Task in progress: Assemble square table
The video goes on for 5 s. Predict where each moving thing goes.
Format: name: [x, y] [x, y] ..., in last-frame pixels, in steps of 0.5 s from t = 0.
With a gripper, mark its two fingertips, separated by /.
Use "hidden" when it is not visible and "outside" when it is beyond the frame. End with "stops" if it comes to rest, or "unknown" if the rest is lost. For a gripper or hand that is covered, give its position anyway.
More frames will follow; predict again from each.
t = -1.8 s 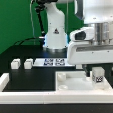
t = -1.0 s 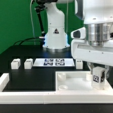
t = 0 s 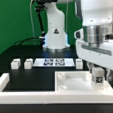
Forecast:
gripper: [94, 75]/[108, 80] [90, 76]/[110, 79] [90, 78]/[111, 77] [95, 77]/[105, 77] [95, 77]/[104, 78] [96, 76]/[102, 79] [99, 76]/[100, 80] [100, 76]/[100, 80] [101, 74]/[99, 82] [103, 68]/[103, 75] [102, 69]/[103, 77]

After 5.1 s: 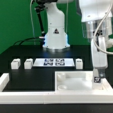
gripper: [102, 70]/[103, 77] [103, 66]/[107, 72] [101, 64]/[111, 69] [95, 66]/[111, 68] [86, 65]/[103, 66] [84, 66]/[102, 65] [77, 66]/[92, 64] [76, 66]/[90, 64] [76, 63]/[90, 62] [74, 63]/[88, 63] [72, 64]/[86, 65]

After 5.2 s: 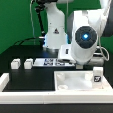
white table leg: [79, 64] [79, 64] [78, 64] [77, 61] [71, 50] [71, 50] [69, 52] [64, 55] [55, 59] [54, 63] [61, 68]
gripper: [72, 64]/[86, 65] [72, 64]/[85, 65] [75, 65]/[81, 65] [74, 63]/[80, 63] [68, 47]/[74, 47] [67, 50]/[75, 50] [66, 48]/[74, 48] [58, 52]/[66, 52] [53, 53]/[62, 54] [41, 58]/[50, 58] [59, 64]/[68, 63]

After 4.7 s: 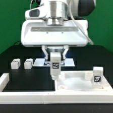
white table leg: [55, 66] [64, 69] [65, 72] [64, 74] [63, 76] [63, 77] [63, 77] [63, 77] [63, 77] [62, 77] [62, 77]
gripper: [50, 61]/[60, 61] [59, 65]/[68, 65] [60, 68]/[69, 68] [59, 69]/[68, 69] [59, 72]/[68, 73] [57, 72]/[68, 72] [52, 72]/[73, 73] [50, 72]/[71, 72] [55, 72]/[75, 70] [51, 76]/[72, 74] [57, 75]/[66, 75]

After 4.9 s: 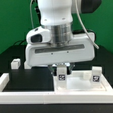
white square tabletop: [80, 82] [80, 82] [81, 82] [82, 83] stops
gripper: [56, 76]/[67, 74] [58, 75]/[66, 75] [60, 74]/[65, 77] [61, 74]/[63, 77] [59, 72]/[70, 77] [53, 74]/[72, 76] [52, 76]/[72, 76] [57, 76]/[66, 77] [59, 75]/[63, 77] [61, 74]/[60, 77] [61, 73]/[69, 78]

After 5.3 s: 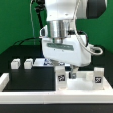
white table leg: [61, 77] [62, 77] [63, 77] [63, 78] [63, 78] [63, 78] [63, 78] [63, 78] [63, 78] stops
gripper: [58, 74]/[71, 78] [55, 75]/[74, 76] [55, 76]/[71, 76] [58, 76]/[66, 77] [60, 75]/[63, 77] [64, 75]/[62, 78] [62, 75]/[73, 80] [58, 76]/[75, 79] [58, 76]/[73, 77] [60, 76]/[67, 78] [62, 75]/[64, 79]

